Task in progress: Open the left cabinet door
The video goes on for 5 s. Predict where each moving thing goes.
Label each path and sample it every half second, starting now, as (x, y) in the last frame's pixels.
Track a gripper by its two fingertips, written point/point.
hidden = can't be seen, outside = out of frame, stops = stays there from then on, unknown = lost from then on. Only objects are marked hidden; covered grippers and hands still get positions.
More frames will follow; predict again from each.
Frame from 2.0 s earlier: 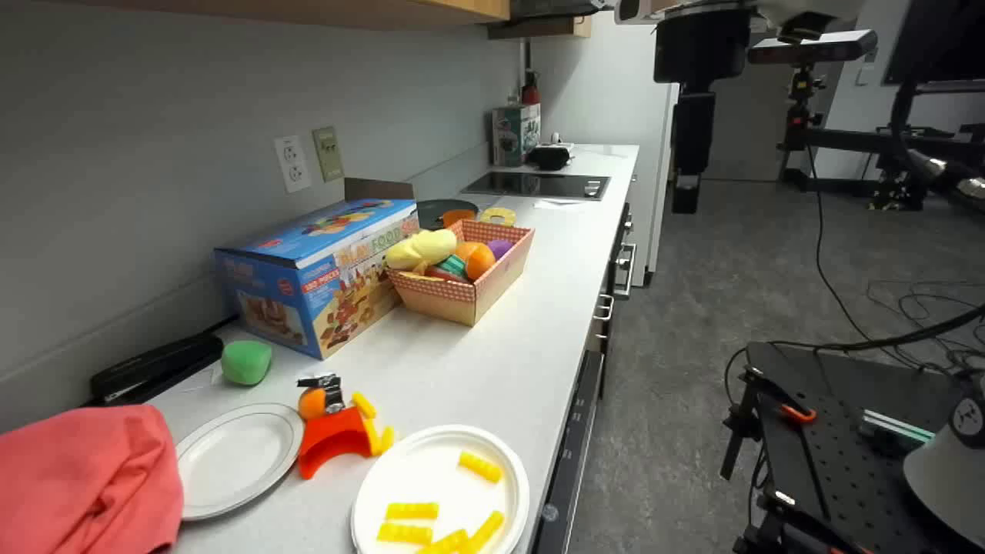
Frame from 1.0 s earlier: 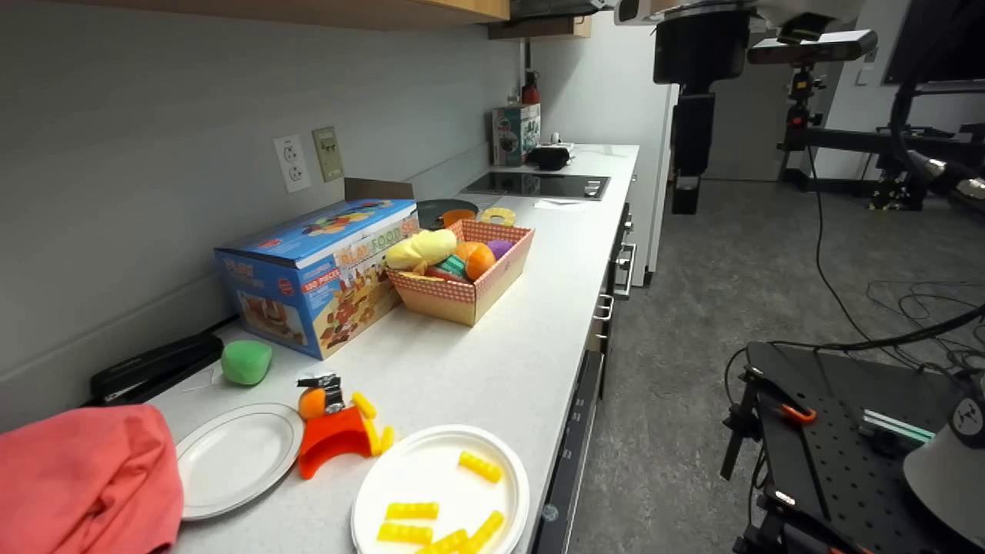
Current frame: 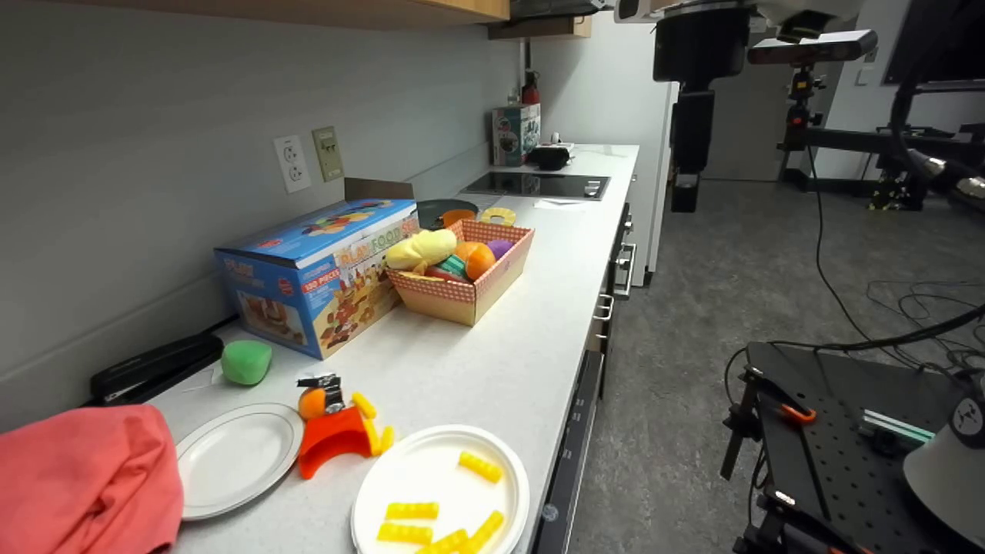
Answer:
black robot gripper: (683, 211)/(680, 195) (664, 131)/(672, 128) (599, 22)/(613, 18) (596, 20)/(610, 17) outside outside outside outside outside outside outside

